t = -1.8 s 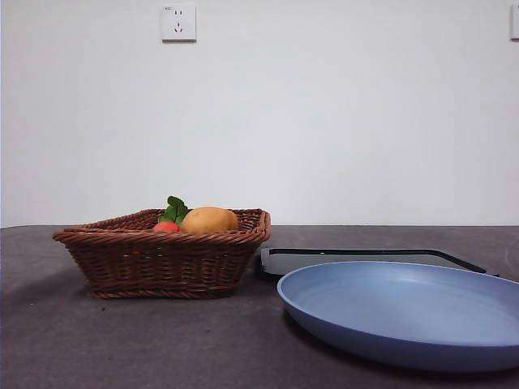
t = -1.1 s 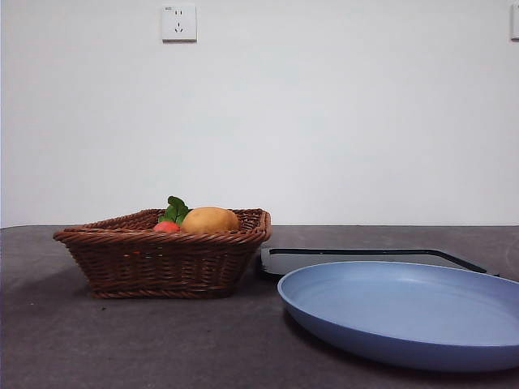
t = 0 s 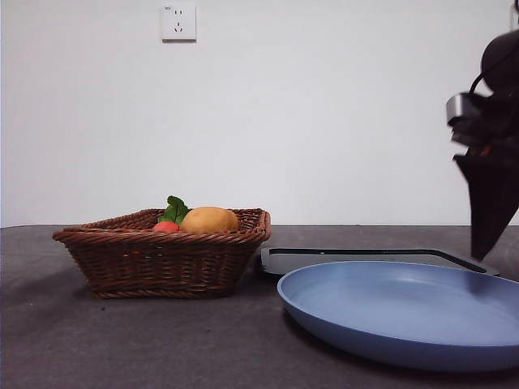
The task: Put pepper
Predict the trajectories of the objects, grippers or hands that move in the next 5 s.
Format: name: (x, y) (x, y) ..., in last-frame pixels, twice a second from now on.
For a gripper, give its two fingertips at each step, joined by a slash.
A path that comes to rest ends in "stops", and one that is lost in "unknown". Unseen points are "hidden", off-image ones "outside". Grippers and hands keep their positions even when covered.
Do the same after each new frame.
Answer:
blue plate: (412, 313) (413, 307) (419, 242) (421, 90) (420, 88) (420, 88) (418, 91) (392, 114) (295, 189) (262, 201) (262, 200)
green pepper: hidden hidden hidden hidden hidden hidden hidden (195, 169) (222, 114) (230, 187) (238, 187)
left gripper: outside outside outside (114, 149)/(160, 129) (152, 218)/(198, 212) (159, 249)/(189, 246) (166, 224)/(185, 225) (175, 173)/(194, 178) (200, 119)/(222, 124) (207, 195)/(230, 202) (217, 169)/(243, 170)
right gripper: (477, 260)/(485, 256) (488, 288)/(494, 286) (509, 214)/(516, 214) (514, 76)/(517, 79) (515, 75)/(517, 77) (514, 75)/(517, 77) (511, 77)/(516, 80) (482, 102)/(489, 104) (381, 184)/(388, 184) (354, 194)/(360, 194) (354, 192)/(361, 194)

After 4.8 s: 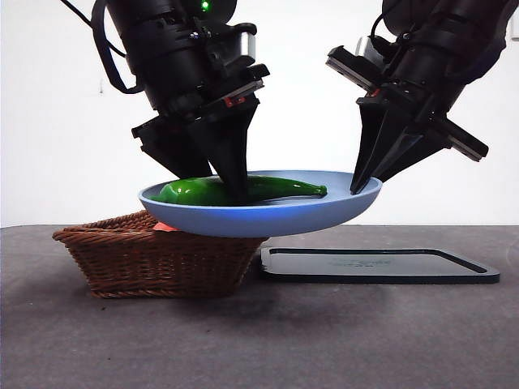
blue plate: (260, 203) (266, 197) (364, 180) (369, 231) (369, 250) stops
green pepper: (237, 190) (243, 181) (344, 171) (358, 223) (362, 243) stops
left gripper: (217, 197)/(242, 205) (216, 122)/(244, 113) outside outside outside outside outside outside outside outside outside
right gripper: (353, 193)/(359, 194) (358, 190)/(365, 193) (437, 180)/(444, 180) (438, 234)/(445, 236) (439, 222)/(454, 229) (451, 135)/(474, 147) outside outside outside outside outside

